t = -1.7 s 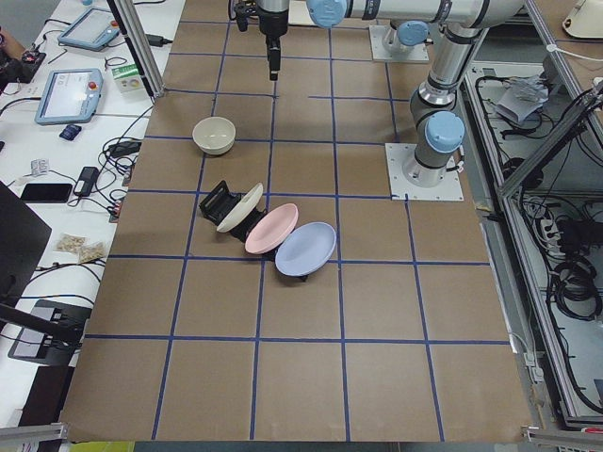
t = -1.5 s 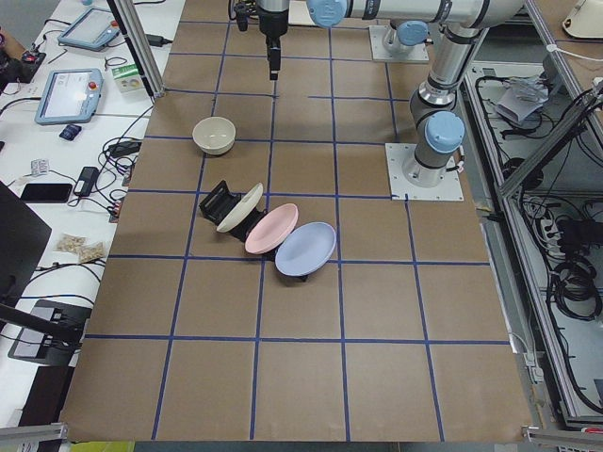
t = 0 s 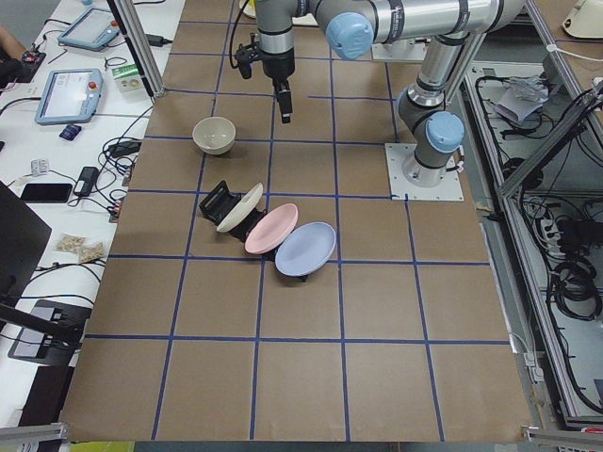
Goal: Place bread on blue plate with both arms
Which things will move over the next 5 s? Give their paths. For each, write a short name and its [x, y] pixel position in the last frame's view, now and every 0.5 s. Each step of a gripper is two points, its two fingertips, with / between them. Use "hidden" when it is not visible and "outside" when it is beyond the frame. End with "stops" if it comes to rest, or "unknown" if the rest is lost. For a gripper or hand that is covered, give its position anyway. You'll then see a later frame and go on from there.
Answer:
blue plate: [305, 249] [305, 249] [305, 249] [305, 249] [305, 249] [305, 248] [304, 248] [306, 247] [319, 243] [301, 194] [269, 128]
robot's left gripper: [285, 121]/[281, 101] [311, 191]/[295, 169] [336, 251]/[317, 227] [331, 273]/[312, 250] [326, 274]/[311, 253] [321, 268]/[316, 261] [319, 266]/[319, 266] [324, 269]/[324, 269] [344, 269]/[344, 269] [319, 214]/[319, 214] [263, 149]/[263, 149]

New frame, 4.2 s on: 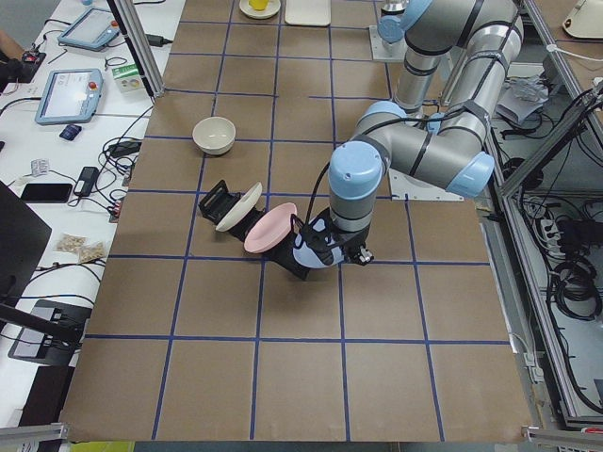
blue plate: [324, 241] [287, 164] [263, 119] [257, 103] [261, 97] [265, 91] stops
yellow ridged bread: hidden hidden hidden hidden hidden [287, 1] [280, 7] [272, 28] [264, 57] [263, 74] [267, 82]
robot's left gripper: [346, 255]/[346, 255] [290, 182]/[290, 182] [251, 140]/[251, 140] [247, 113]/[247, 113] [255, 103]/[255, 103] [266, 104]/[266, 104] [260, 106]/[258, 93] [255, 90]/[250, 69] [267, 74]/[262, 55] [273, 70]/[269, 51] [280, 70]/[275, 51]
robot's right gripper: outside outside outside outside outside [286, 1]/outside [282, 9]/[282, 8] [268, 29]/[268, 27] [259, 62]/[259, 61] [264, 81]/[264, 79] [265, 85]/[266, 83]

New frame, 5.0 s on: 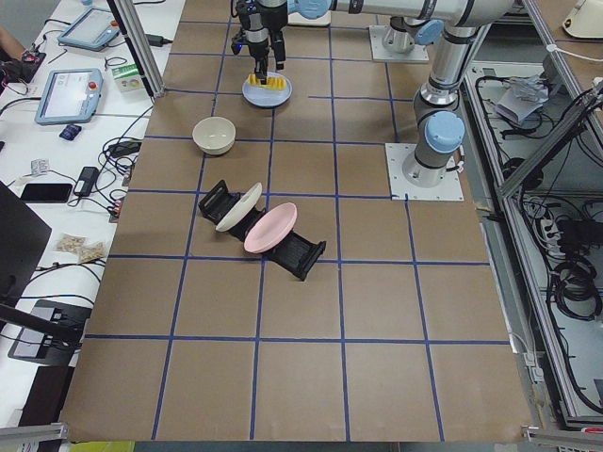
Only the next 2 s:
yellow ridged bread: [268, 82] [264, 94] stops
robot's right gripper: [265, 85]/[266, 83] [261, 83]/[265, 70] [256, 53]/[262, 40] outside outside

